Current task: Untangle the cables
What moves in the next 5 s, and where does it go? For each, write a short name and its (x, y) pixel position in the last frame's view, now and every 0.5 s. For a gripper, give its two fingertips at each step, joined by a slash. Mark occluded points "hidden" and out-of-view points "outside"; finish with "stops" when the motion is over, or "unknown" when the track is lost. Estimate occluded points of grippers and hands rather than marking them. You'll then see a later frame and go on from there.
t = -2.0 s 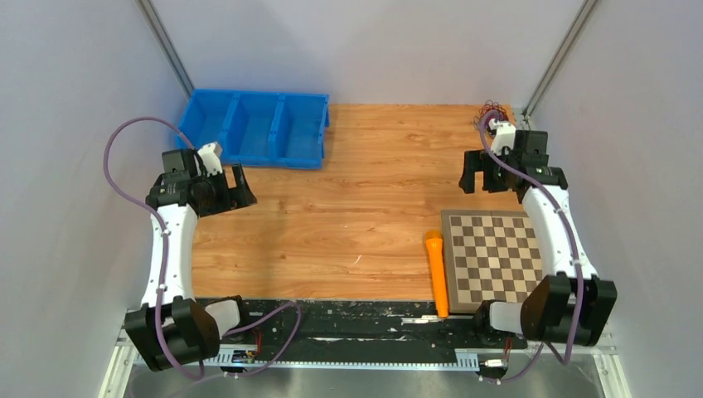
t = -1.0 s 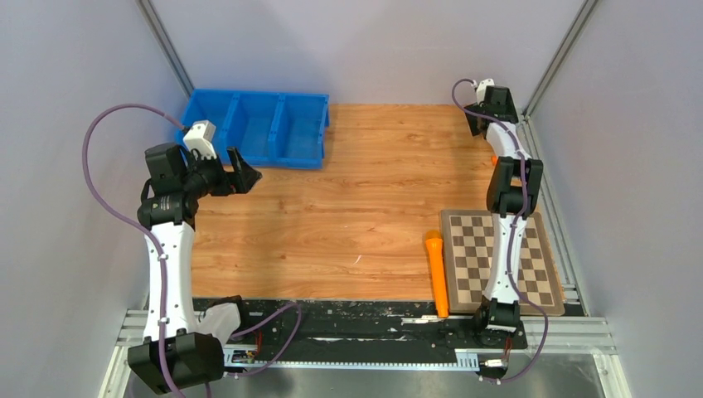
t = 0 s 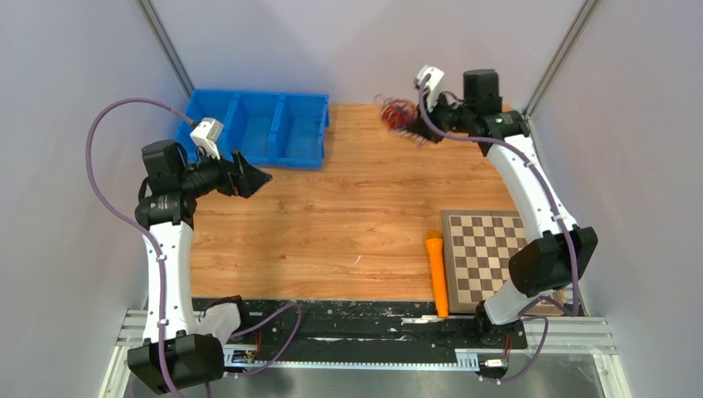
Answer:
thick red cable: (399, 113) (314, 264) (320, 267) (319, 269) (329, 250) (344, 228) (345, 231) (343, 225) (333, 212) (309, 189) (321, 193)
thin dark brown cable: (401, 115) (314, 264) (320, 267) (319, 269) (322, 250) (325, 228) (319, 230) (322, 227) (303, 220) (247, 207) (242, 217)
thin red cable: (400, 114) (314, 264) (321, 267) (320, 269) (330, 250) (342, 229) (338, 231) (336, 226) (313, 216) (257, 203) (253, 211)
light blue cable: (406, 121) (321, 265) (327, 270) (326, 274) (338, 257) (352, 235) (354, 237) (354, 230) (333, 218) (277, 202) (264, 218)
thin purple-blue cable: (406, 123) (319, 265) (325, 269) (324, 273) (336, 255) (350, 232) (350, 234) (348, 228) (326, 217) (267, 200) (262, 209)
robot's left gripper: (248, 169)/(270, 175) (290, 213)/(305, 229) (299, 233)/(314, 241) (301, 242)/(313, 257) (307, 241)/(307, 241) (269, 223)/(269, 223) (274, 215)/(289, 230) (327, 233)/(340, 244) (286, 211)/(286, 211) (226, 213)/(226, 213) (215, 231)/(215, 231)
robot's right gripper: (409, 129)/(409, 128) (367, 227)/(377, 212) (344, 252)/(355, 242) (328, 267)/(336, 262) (351, 248)/(351, 247) (373, 223)/(374, 223) (375, 234)/(376, 234) (370, 230)/(371, 230) (410, 189)/(410, 189) (459, 145)/(460, 145) (478, 131)/(479, 131)

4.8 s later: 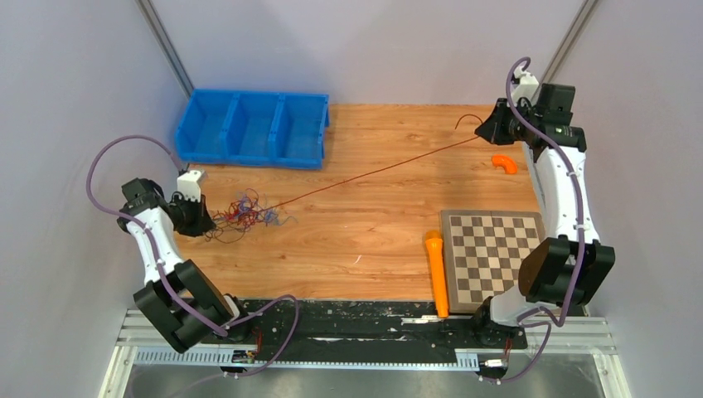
thick red cable: (319, 189) (328, 200) (334, 201) (341, 198) (349, 213) (332, 232) (326, 237) (336, 237) (332, 230) stops
thin dark brown cable: (231, 222) (267, 208) (294, 200) (297, 195) (290, 195) (283, 209) (283, 206) (305, 194) (306, 185) (301, 179) (299, 177)
thin red cable: (242, 212) (277, 208) (304, 202) (317, 191) (342, 180) (376, 181) (370, 197) (367, 207) (361, 205) (353, 197) (354, 195)
thin purple-blue cable: (253, 211) (283, 206) (307, 202) (321, 196) (360, 177) (425, 170) (418, 186) (403, 192) stops
robot's left gripper: (213, 226)/(213, 226) (257, 210)/(257, 210) (296, 194)/(296, 194) (298, 193)/(298, 193) (267, 202)/(267, 202) (231, 225)/(231, 225) (252, 211)/(252, 211) (296, 181)/(296, 181) (301, 172)/(301, 172) stops
robot's right gripper: (478, 131)/(479, 131) (399, 166)/(416, 158) (329, 206)/(337, 195) (322, 209)/(322, 208) (387, 178)/(388, 177) (463, 158)/(464, 158) (436, 161)/(448, 160) (347, 195)/(359, 180) (310, 218)/(321, 210) (296, 194)/(305, 188) (332, 181)/(332, 181)

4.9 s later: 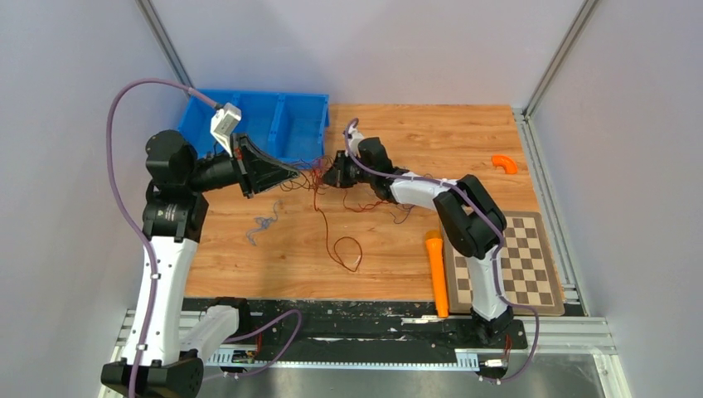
thick red cable: (332, 228) (292, 226) (301, 235) (316, 244) stops
thin dark brown cable: (299, 178) (299, 165) (314, 187) (333, 215) (345, 228) stops
thin red cable: (353, 195) (362, 200) (368, 206) stops
light blue cable: (261, 227) (261, 227) (261, 227) (261, 227) (261, 227) (262, 222) (300, 206) (329, 198) (325, 204) (324, 212) (330, 217)
robot's left gripper: (299, 171)/(299, 171) (280, 150)/(280, 150) (301, 153)/(301, 153) (261, 190)/(280, 201) (251, 221)/(266, 232) (258, 228)/(258, 228) (306, 195)/(306, 195) (332, 204)/(332, 204) (326, 214)/(326, 214) (322, 226)/(322, 226) (331, 225)/(331, 225)
robot's right gripper: (322, 179)/(323, 179) (365, 191)/(365, 191) (364, 189)/(378, 184) (380, 200)/(399, 192) (396, 196)/(416, 190) (396, 197)/(414, 192) (360, 192)/(364, 185) (333, 201)/(333, 194) (342, 178)/(342, 178) (353, 177)/(355, 169) (338, 219)/(334, 207)

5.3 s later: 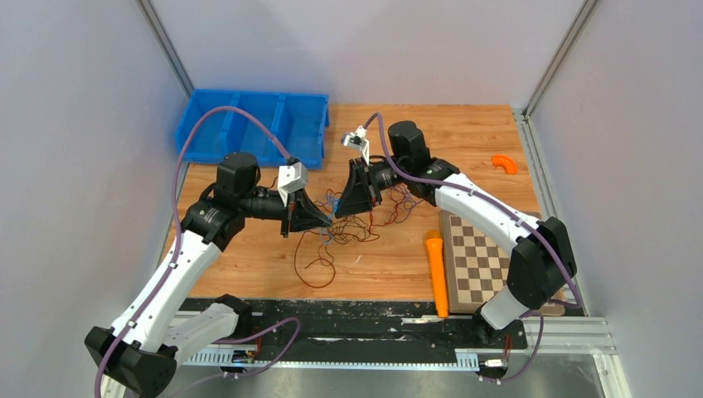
light blue cable: (331, 215) (333, 208) (319, 226) (328, 209) (324, 194) (365, 158) (389, 155) (361, 185) (310, 164) (254, 132) hidden
robot's left gripper: (332, 224)/(332, 224) (324, 218)/(324, 218) (316, 229)/(316, 229) (330, 210)/(330, 210) (315, 193)/(315, 193) (288, 178)/(288, 178) (281, 178)/(298, 194) (345, 165)/(354, 188) (341, 183)/(341, 183) (221, 119)/(221, 119) (178, 106)/(195, 106)
robot's right gripper: (335, 215)/(334, 212) (353, 188)/(353, 188) (369, 169)/(369, 169) (331, 211)/(337, 193) (345, 185)/(346, 184) (380, 159)/(381, 158) (391, 140)/(391, 140) (349, 173)/(349, 172) (351, 171)/(353, 166) (370, 173)/(381, 161) (372, 186)/(384, 175)

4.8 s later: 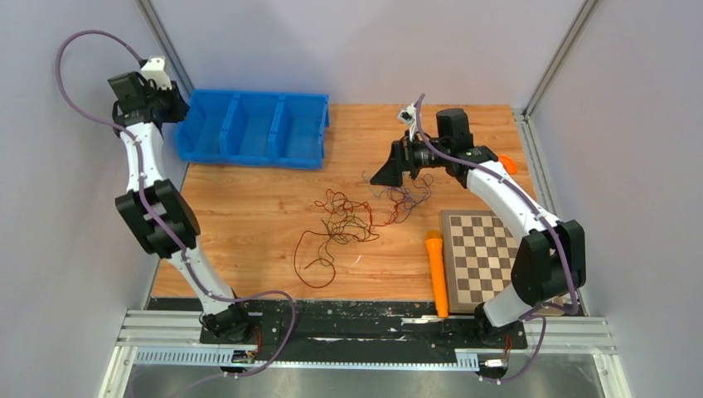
thick red cable: (320, 246) (320, 246) (320, 246) (313, 225) (284, 170) (223, 109) (227, 101) (240, 107) (254, 126) (256, 135) (256, 135)
robot's left gripper: (182, 106)/(188, 106) (215, 133)/(234, 139) (301, 231)/(315, 241) (307, 228)/(307, 228) (262, 139)/(262, 139) (175, 57)/(175, 57) (186, 51)/(186, 51) (207, 54)/(207, 54) (252, 106)/(252, 106) (232, 96)/(258, 99) (309, 166)/(323, 183)
robot's right gripper: (371, 181)/(383, 170) (371, 202)/(385, 192) (358, 224)/(372, 216) (345, 227)/(357, 218) (359, 219)/(360, 218) (365, 220)/(370, 216) (367, 231)/(385, 217) (372, 219)/(392, 207) (381, 213)/(400, 205) (381, 212)/(399, 204) (388, 212)/(405, 206)

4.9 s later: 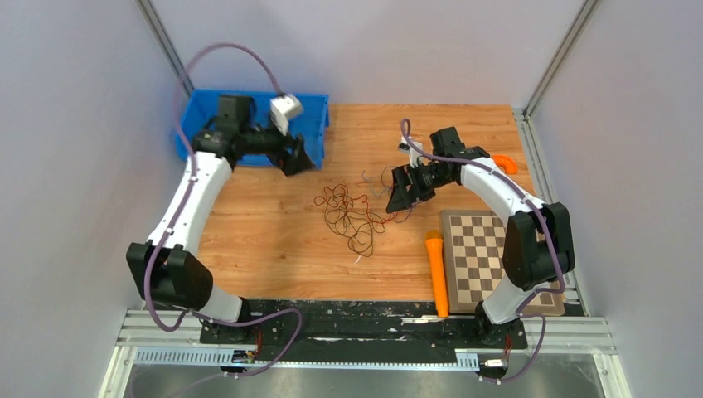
thin dark brown cable: (351, 221) (351, 221) (350, 219) (343, 211) (292, 149) (319, 155) (329, 156) (314, 128) (307, 125) (300, 117) (289, 113)
robot's left gripper: (297, 145)/(313, 164) (323, 198)/(336, 208) (339, 195)/(339, 195) (316, 135)/(316, 135) (279, 55)/(279, 55) (297, 63)/(297, 63) (310, 58)/(310, 58) outside outside outside outside
robot's right gripper: (387, 210)/(404, 203) (390, 217)/(406, 212) (398, 207)/(416, 202) (400, 205)/(418, 200) (399, 205)/(417, 199) (350, 189)/(359, 164) (320, 190)/(325, 178) (344, 230)/(348, 223) (360, 237)/(361, 236) (363, 238)/(363, 238) (372, 236)/(373, 235)

